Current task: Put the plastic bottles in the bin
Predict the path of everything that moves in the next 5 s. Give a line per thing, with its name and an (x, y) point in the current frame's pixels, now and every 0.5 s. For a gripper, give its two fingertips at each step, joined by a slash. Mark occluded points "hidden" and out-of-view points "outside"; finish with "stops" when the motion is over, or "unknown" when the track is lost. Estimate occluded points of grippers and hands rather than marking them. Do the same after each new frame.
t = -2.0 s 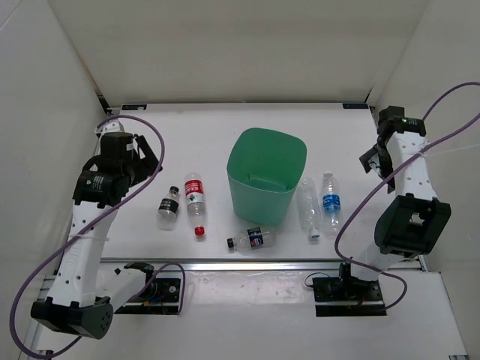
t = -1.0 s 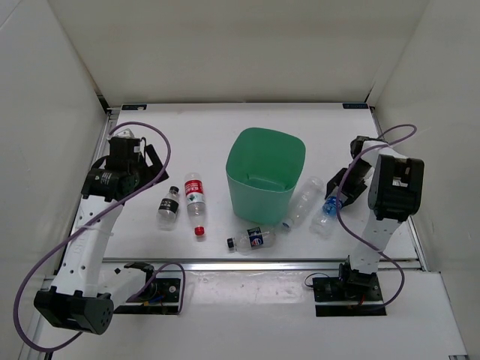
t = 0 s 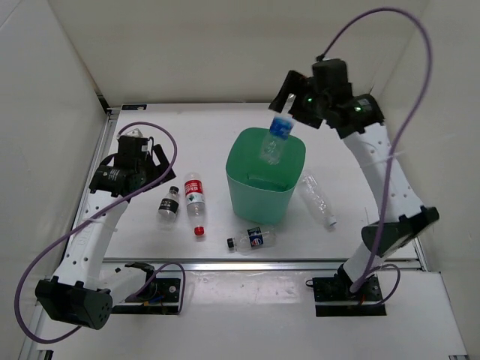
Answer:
blue-label water bottle: (277, 137) (263, 193) (263, 194) (263, 192) (263, 187) stops
clear unlabeled bottle: (317, 199) (318, 197) (314, 200) (316, 202) (318, 173) (305, 128) (263, 167) stops
small black-label bottle: (169, 207) (169, 207) (169, 207) (169, 207) (169, 207) (169, 207) (169, 207) (169, 207) (169, 207) hidden (262, 142)
robot's left gripper: (147, 186)/(171, 175) (145, 190)/(170, 179) (146, 201)/(171, 190) (146, 204)/(171, 193) (146, 205)/(171, 194) (145, 208)/(169, 196) (150, 205)/(173, 192) (151, 213)/(174, 203) (156, 218)/(173, 209) (154, 204)/(172, 194) (208, 127)/(230, 125)
robot's right gripper: (272, 106)/(298, 116) (332, 136)/(357, 152) (311, 174)/(334, 185) (300, 190)/(321, 199) (317, 186)/(331, 192) (318, 77)/(337, 83) (262, 128)/(293, 126) (285, 113)/(318, 113) (295, 118)/(328, 119) (296, 123)/(329, 124) (299, 121)/(331, 125)

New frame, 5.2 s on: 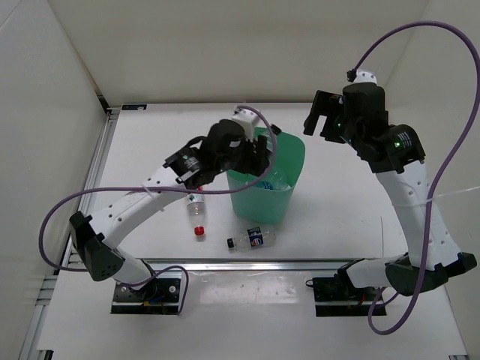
red-label bottle with red cap: (195, 204) (195, 204) (195, 204) (195, 198) (219, 152) (259, 137) (279, 165) (279, 165) (279, 165) (279, 165) hidden
small Pepsi bottle: (251, 239) (251, 239) (251, 239) (251, 239) (251, 239) (251, 239) (251, 239) (251, 239) (251, 239) (252, 240) (233, 213)
robot's left gripper: (248, 156)/(268, 162) (197, 135)/(225, 133) (181, 175)/(204, 168) (183, 208)/(199, 202) (208, 116)/(222, 113) (247, 128)/(273, 135) (154, 120)/(186, 110) (136, 199)/(159, 183) (133, 212)/(156, 193) (135, 220)/(157, 201) (133, 223)/(154, 202)
robot's right gripper: (307, 122)/(339, 128) (322, 120)/(353, 129) (319, 121)/(348, 130) (314, 124)/(342, 132) (310, 126)/(339, 133) (316, 129)/(343, 138) (301, 132)/(329, 136) (216, 199)/(227, 172) (233, 242)/(242, 217) (241, 247)/(250, 225) (223, 238)/(232, 222)

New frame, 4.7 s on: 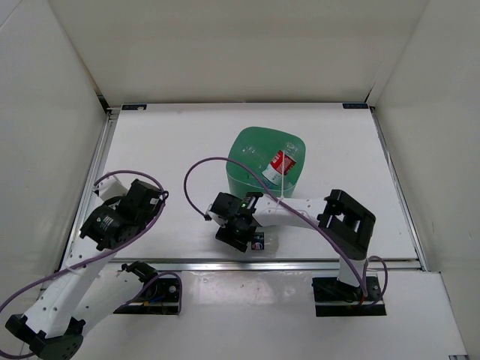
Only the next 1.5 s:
small Pepsi bottle: (253, 241) (214, 184) (240, 177) (254, 179)
robot's right gripper: (241, 249)/(248, 233) (185, 179)/(200, 162) (236, 144)/(263, 133) (281, 132)/(305, 142)

